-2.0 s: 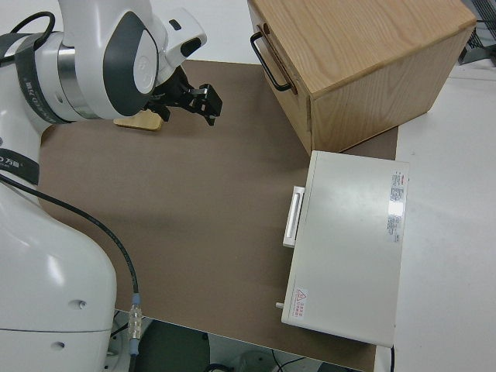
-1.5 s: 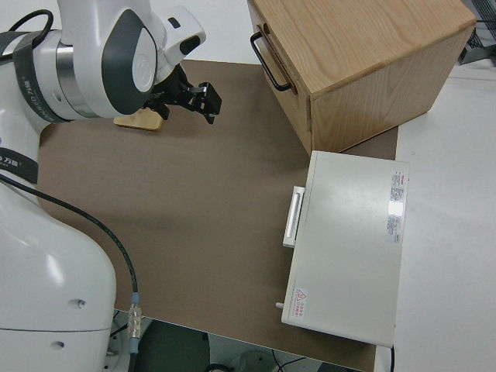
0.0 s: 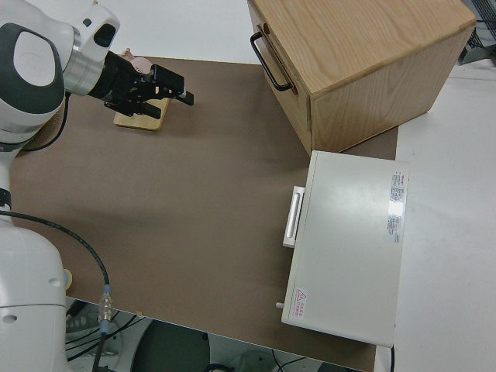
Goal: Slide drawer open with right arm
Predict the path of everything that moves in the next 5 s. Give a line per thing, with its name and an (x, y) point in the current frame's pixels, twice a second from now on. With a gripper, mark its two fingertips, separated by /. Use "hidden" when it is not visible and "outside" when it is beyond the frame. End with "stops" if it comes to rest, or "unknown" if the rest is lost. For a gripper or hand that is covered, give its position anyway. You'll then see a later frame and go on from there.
wooden drawer with black handle: (338, 39) (338, 39) (338, 39) (338, 39) (338, 39) (338, 39) (338, 39) (338, 39) (338, 39) (338, 39) (321, 47)
black robot gripper: (192, 101)/(160, 115) (189, 81)/(175, 107) (191, 72)/(188, 101) (195, 69)/(199, 96) (211, 63)/(216, 89) (233, 55)/(236, 80) (254, 48)/(255, 71) (261, 50)/(262, 66) (266, 53)/(266, 61) (267, 56)/(267, 61) (249, 63)/(250, 68)

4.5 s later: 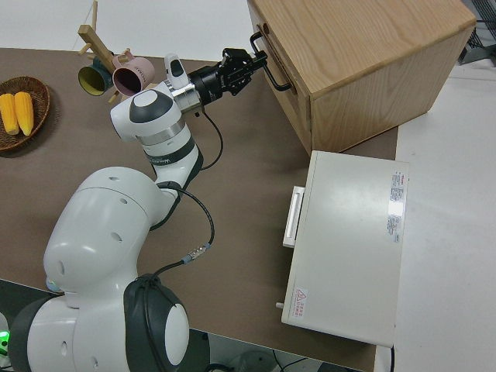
wooden drawer with black handle: (338, 39) (320, 47) (291, 60) (263, 73) (246, 82) (238, 86) (237, 88) stops
small green carton: hidden (295, 75) (270, 86) (242, 99) (225, 108) (218, 112) (216, 113) stops
black robot gripper: (267, 56)/(267, 61) (248, 64)/(249, 69) (219, 77)/(220, 82) (190, 90)/(191, 96) (172, 99)/(174, 104) (159, 101)/(162, 110) (150, 99)/(155, 114) (141, 96)/(148, 118) (129, 104)/(136, 128) (137, 113)/(129, 131) (147, 121)/(121, 133)

